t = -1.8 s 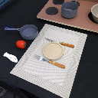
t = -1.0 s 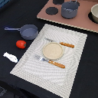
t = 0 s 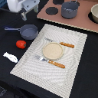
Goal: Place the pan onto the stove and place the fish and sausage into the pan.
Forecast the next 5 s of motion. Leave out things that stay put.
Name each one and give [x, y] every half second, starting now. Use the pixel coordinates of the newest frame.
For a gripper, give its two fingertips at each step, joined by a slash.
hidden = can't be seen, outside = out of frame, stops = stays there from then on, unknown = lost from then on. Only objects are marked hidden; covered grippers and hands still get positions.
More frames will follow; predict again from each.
grey long-handled pan: [28, 32] [28, 32] [28, 32] [28, 32] [28, 32] [28, 32] [28, 32] [28, 32] [28, 32] [28, 32] [34, 25]
gripper: [26, 16]/[36, 9] [22, 25]/[33, 18] [19, 29]/[31, 23] [16, 32]/[28, 26] [17, 33]/[28, 28] [17, 35]/[28, 30] [17, 37]/[28, 32] [17, 38]/[28, 33] [21, 36]/[24, 34] [22, 35]/[23, 35] [27, 27]/[27, 27]

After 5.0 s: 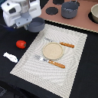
grey long-handled pan: [34, 25] [41, 9] [47, 5] [51, 1] [52, 3] [53, 6] [51, 8] stops
gripper: [27, 27]/[27, 27] [35, 12]/[35, 11] [43, 4]/[43, 4] [47, 4]/[47, 3] [49, 5]/[49, 5] [50, 9]/[50, 9] [49, 11]/[49, 11] [49, 10]/[51, 9] [48, 2]/outside [45, 5]/outside [39, 12]/[47, 6]

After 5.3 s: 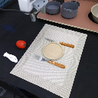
white toy fish: [11, 58] [11, 58] [11, 58] [11, 58] [11, 58] [11, 58] [11, 58] [11, 58] [8, 56] [13, 44] [24, 25]
gripper: [34, 18]/[43, 11] [23, 29]/[32, 21] [9, 40]/[21, 31] [2, 53]/[14, 42] [1, 58]/[13, 48] [3, 60]/[14, 50] [4, 62]/[14, 52] [8, 58]/[12, 55] [5, 58]/[9, 55] [5, 44]/[10, 40] [19, 20]/[22, 16]

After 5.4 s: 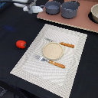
white toy fish: [33, 9] [41, 4] [49, 0] [53, 0] [56, 1] [54, 6] [53, 7] stops
gripper: [31, 9]/[33, 6] [42, 2]/outside outside outside [57, 1]/outside [57, 3]/outside [56, 2]/outside [52, 8]/[53, 1] [46, 16]/[48, 8] [36, 26]/[41, 17] [24, 37]/[32, 28]

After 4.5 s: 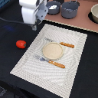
red toy tomato: [21, 44] [21, 44] [21, 44] [21, 44] [22, 44] [24, 41] [26, 39] [31, 28] [38, 16] [43, 8] [47, 4]
gripper: [36, 26]/[41, 17] [24, 37]/[32, 28] [19, 44]/[27, 35] [17, 48]/[25, 38] [15, 50]/[23, 41] [18, 48]/[23, 42] [22, 44]/[26, 39] [27, 29]/[30, 23] [36, 17]/[38, 13] [44, 7]/[45, 3] [49, 1]/outside

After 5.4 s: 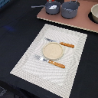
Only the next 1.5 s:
red toy tomato: [51, 0] [54, 4] [55, 6] [55, 7]
gripper: outside outside [53, 0]/outside [51, 2]/outside

